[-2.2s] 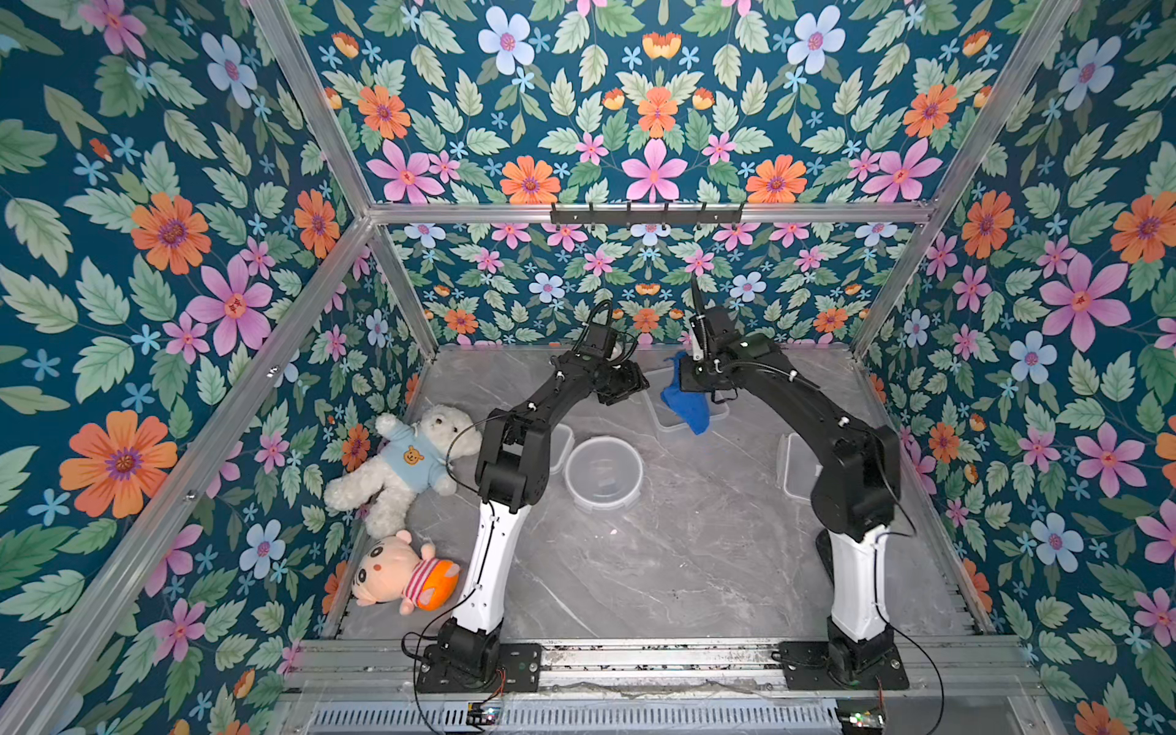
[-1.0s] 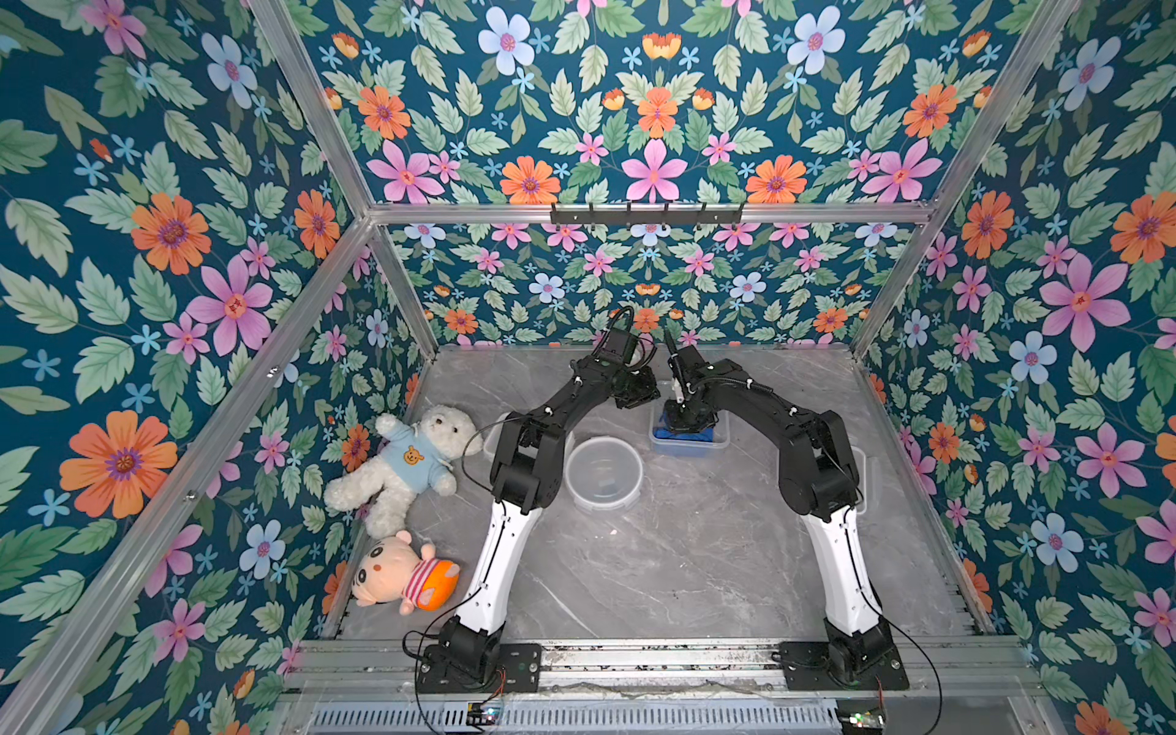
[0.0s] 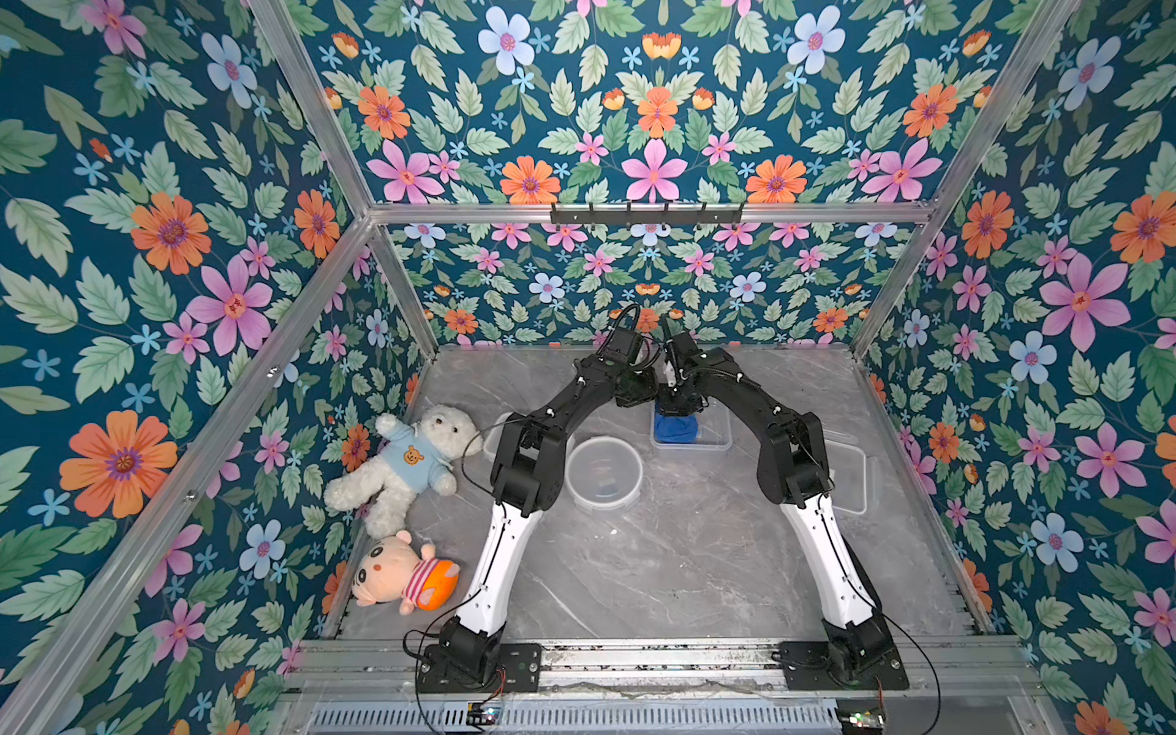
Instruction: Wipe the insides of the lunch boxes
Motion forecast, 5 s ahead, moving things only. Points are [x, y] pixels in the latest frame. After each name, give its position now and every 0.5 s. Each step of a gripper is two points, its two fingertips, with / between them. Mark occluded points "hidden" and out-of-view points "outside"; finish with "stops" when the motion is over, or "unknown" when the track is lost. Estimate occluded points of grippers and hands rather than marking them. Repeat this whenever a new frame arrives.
blue cloth: [676, 424] [691, 435] [698, 428] [676, 432] [669, 428] [674, 432] [711, 426] [707, 415] [673, 410] [676, 398] [709, 430]
robot's right gripper: [665, 413]/[666, 413] [694, 446]/[696, 446] [697, 420]/[699, 420] [670, 435]/[672, 435] [652, 430]/[654, 431] [664, 439]/[665, 439] [717, 421]/[719, 421] [705, 391]/[707, 391] [669, 393]/[671, 393] [673, 377]/[675, 377] [727, 411]/[729, 412]

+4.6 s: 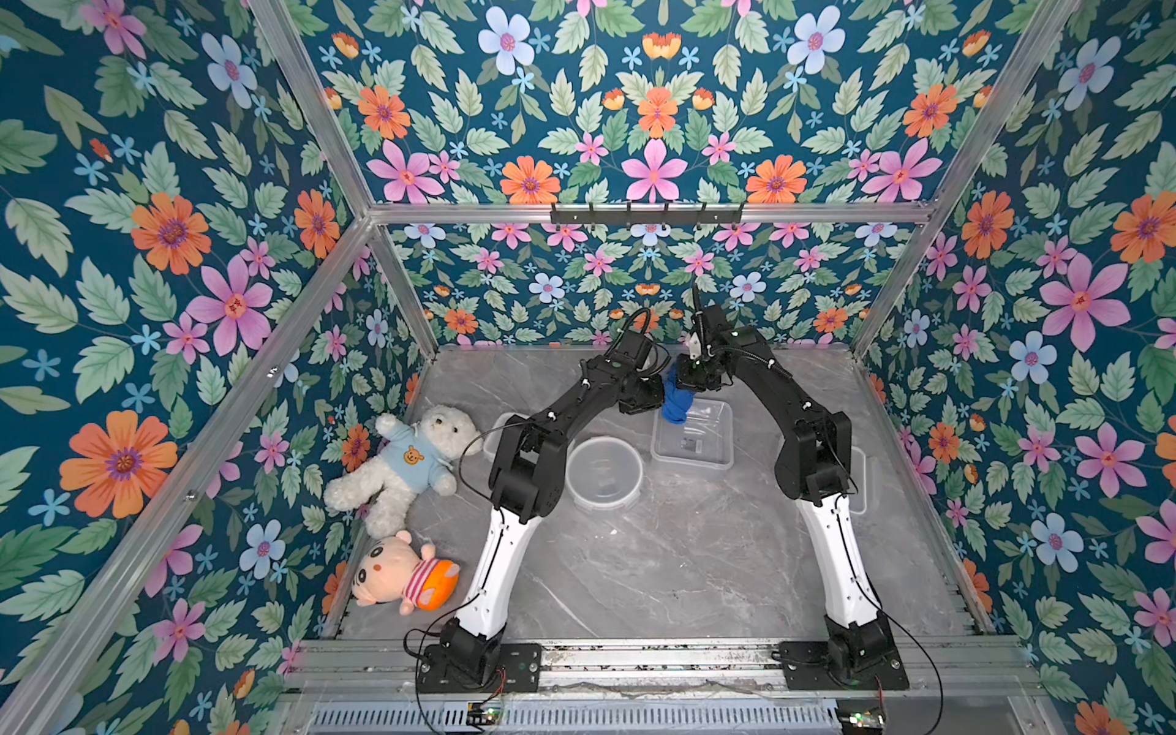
blue cloth: [676, 395] [717, 439] [698, 450] [668, 451] [669, 443] [715, 432] [715, 441] [717, 446] [727, 433] [736, 419] [736, 413]
square clear lunch box: [693, 432] [695, 434] [697, 435] [698, 435] [695, 431] [698, 430] [698, 431] [701, 429] [712, 418] [724, 406] [736, 404]
robot's left gripper: [657, 403]/[662, 402] [658, 404]/[662, 403] [663, 409]/[667, 408] [659, 405]/[662, 404] [661, 405]/[664, 404] [660, 405]/[664, 404] [659, 405]/[663, 404] [659, 405]/[663, 404] [666, 398]/[675, 394] [664, 392]/[680, 386] [654, 397]/[671, 390]
robot's right gripper: [680, 385]/[682, 385] [727, 428]/[729, 429] [735, 463]/[736, 463] [654, 448]/[656, 448] [686, 453]/[688, 454] [708, 412]/[710, 413] [666, 427]/[667, 427] [720, 438]/[722, 438] [694, 374]/[696, 375] [709, 383]/[711, 384] [759, 420]/[761, 420]

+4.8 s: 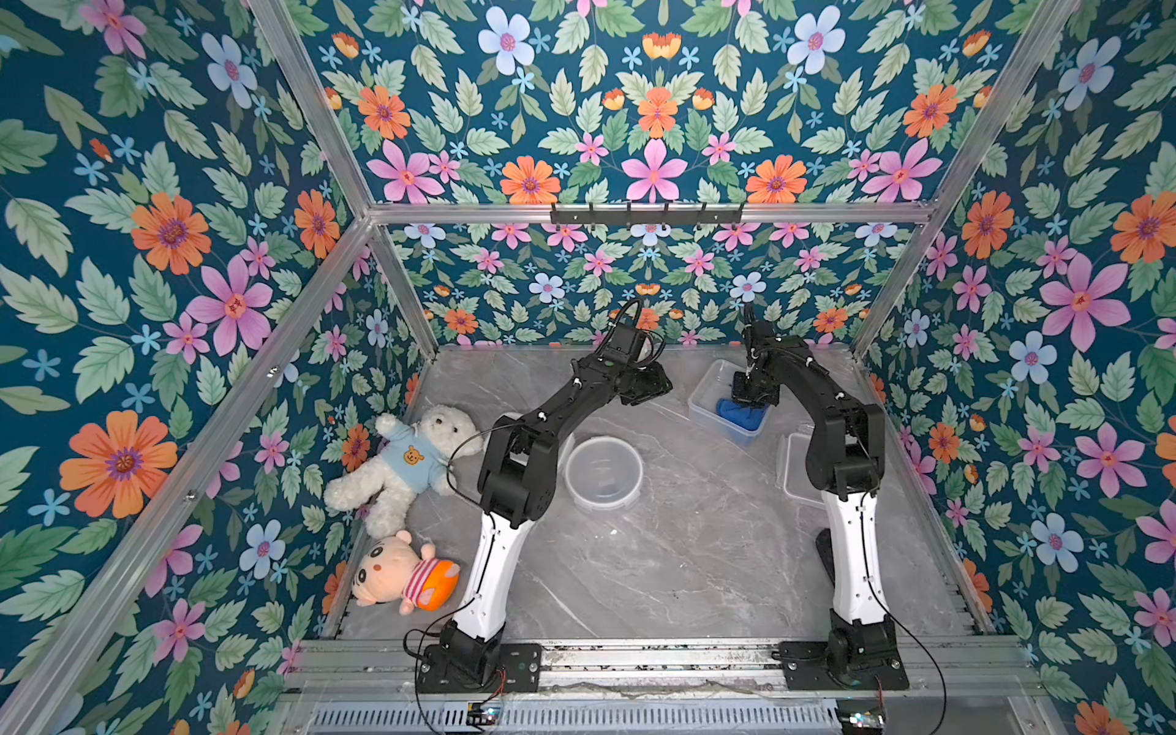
blue cloth: [742, 412] [728, 415] [713, 418] [722, 487] [741, 577] [722, 555] stops
square clear lunch box: [731, 399] [744, 413] [756, 426] stops
round clear lunch box: [603, 472] [603, 472] [603, 472] [603, 472] [603, 472] [603, 472] [603, 472] [619, 463] [635, 454] [646, 451] [651, 452]
robot's left gripper: [656, 393]/[673, 386] [652, 397]/[669, 391] [620, 383]/[643, 375] [575, 390]/[600, 379] [578, 395]/[603, 383] [580, 393]/[604, 381] [576, 404]/[601, 392] [566, 478]/[598, 466] [585, 477]/[613, 463] [617, 412]/[640, 400] [610, 435]/[639, 424]
robot's right gripper: [743, 405]/[745, 406] [774, 408]/[776, 408] [738, 392]/[740, 392] [732, 499]/[734, 499] [726, 554]/[754, 552] [714, 513]/[740, 512] [648, 464]/[669, 462] [620, 462]/[641, 460] [653, 445]/[672, 449] [659, 413]/[674, 419] [679, 423]/[695, 431]

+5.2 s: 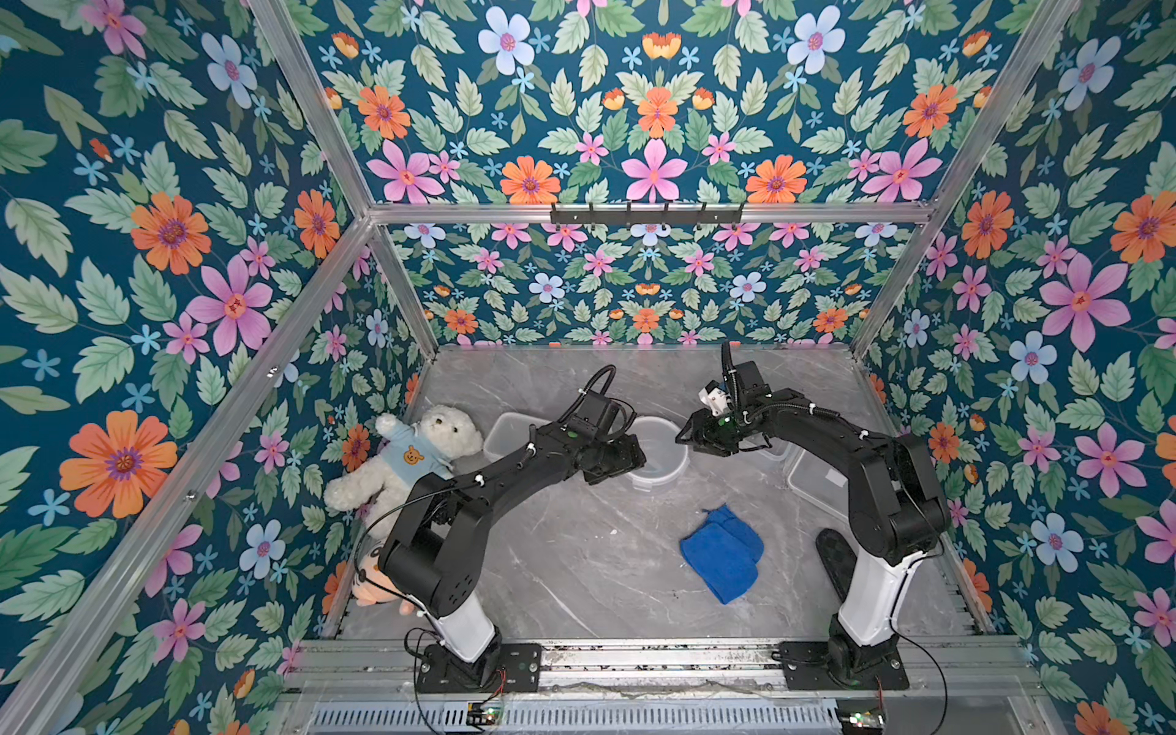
round clear lunch box: [652, 452] [630, 419] [614, 393] [614, 393] [613, 394] [606, 395] [606, 399] [606, 399] [608, 398] stops
robot's left gripper: [614, 470]/[644, 459] [599, 435]/[625, 422] [583, 401]/[606, 387] [583, 375]/[605, 362] [603, 382]/[624, 369] [568, 385]/[594, 369] [574, 393]/[597, 378] [571, 391]/[595, 376] [580, 402]/[601, 389] stops
robot's right gripper: [676, 441]/[692, 448] [647, 408]/[660, 414] [634, 386]/[648, 392] [652, 355]/[663, 365] [646, 373]/[654, 385] [632, 376]/[640, 387] [632, 392]/[639, 402] [634, 387]/[638, 395] [636, 386]/[640, 393] [638, 384]/[646, 389] [647, 387]/[649, 387]

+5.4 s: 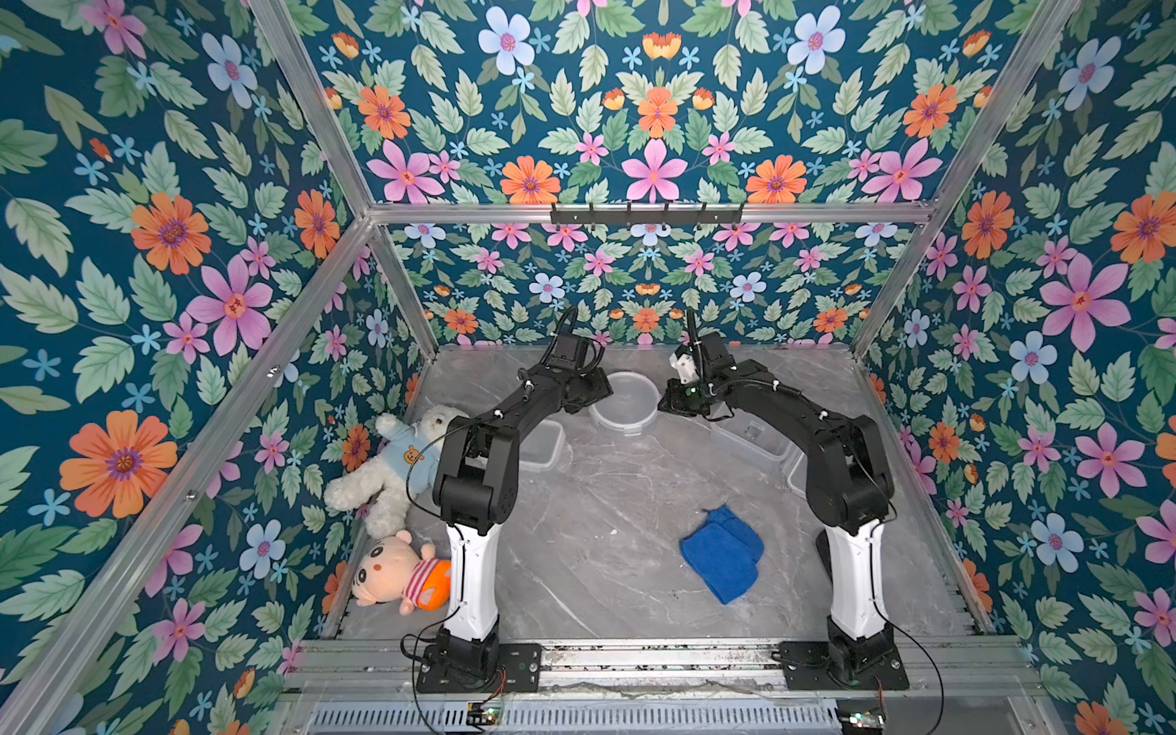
square clear lunch box: [757, 424] [764, 416] [778, 405] stops
robot's left gripper: [586, 398]/[609, 387] [586, 396]/[609, 384] [587, 399]/[610, 387] [592, 402]/[616, 391] [595, 402]/[619, 391] [598, 399]/[622, 388] [599, 398]/[622, 388] [599, 396]/[622, 385] [600, 402]/[623, 391] [599, 429]/[625, 417] [604, 406]/[630, 394]
robot's right gripper: [658, 407]/[663, 408] [691, 453]/[691, 453] [707, 413]/[707, 413] [664, 429]/[674, 437] [658, 413]/[665, 424] [662, 394]/[665, 404] [663, 390]/[664, 397] [668, 398]/[669, 402] [662, 413]/[667, 418] [656, 390]/[662, 395] [665, 404]/[671, 412]

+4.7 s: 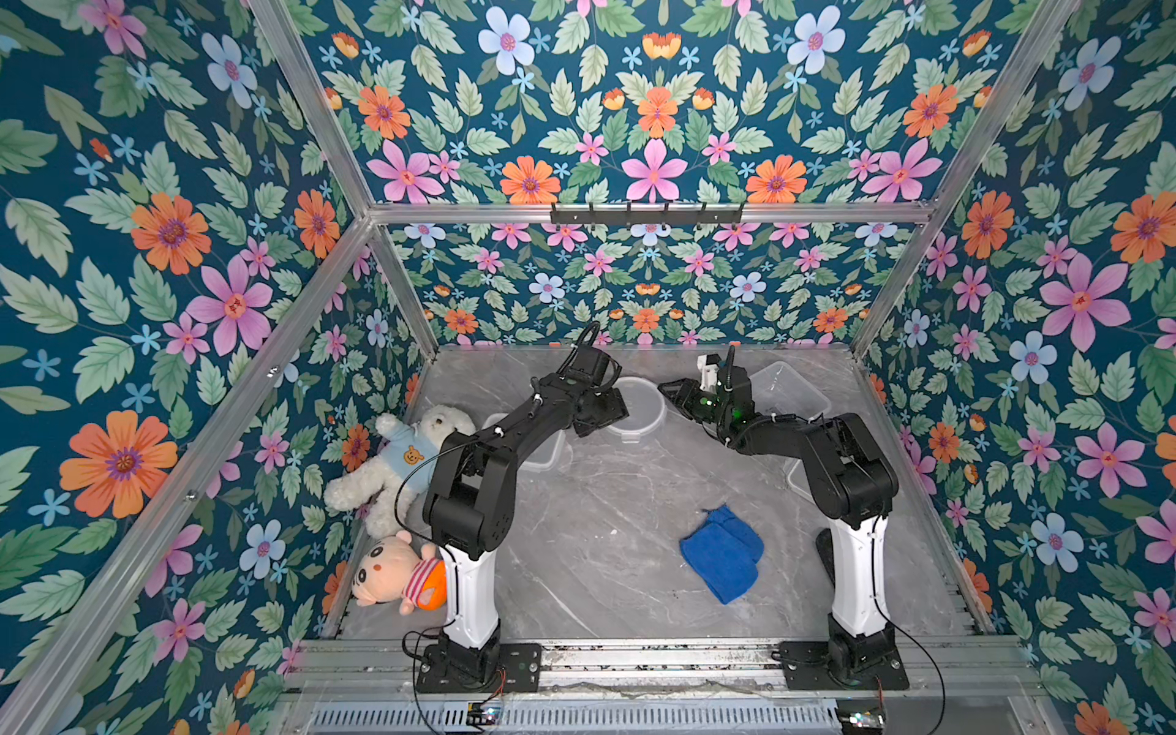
robot's left gripper: [599, 425]/[625, 412] [609, 402]/[633, 391] [619, 397]/[641, 387] [621, 397]/[642, 386] [623, 396]/[645, 386] [579, 374]/[604, 363] [577, 387]/[597, 375] [584, 422]/[605, 409] [588, 396]/[612, 385] [602, 372]/[624, 361] [587, 410]/[611, 397]
robot's right gripper: [659, 386]/[666, 393] [664, 408]/[668, 416] [667, 415]/[669, 424] [661, 411]/[662, 418] [663, 419]/[664, 420] [673, 407]/[676, 414] [649, 431]/[649, 431] [667, 428]/[667, 428] [679, 425]/[686, 429] [672, 401]/[676, 403] [652, 389]/[657, 393]

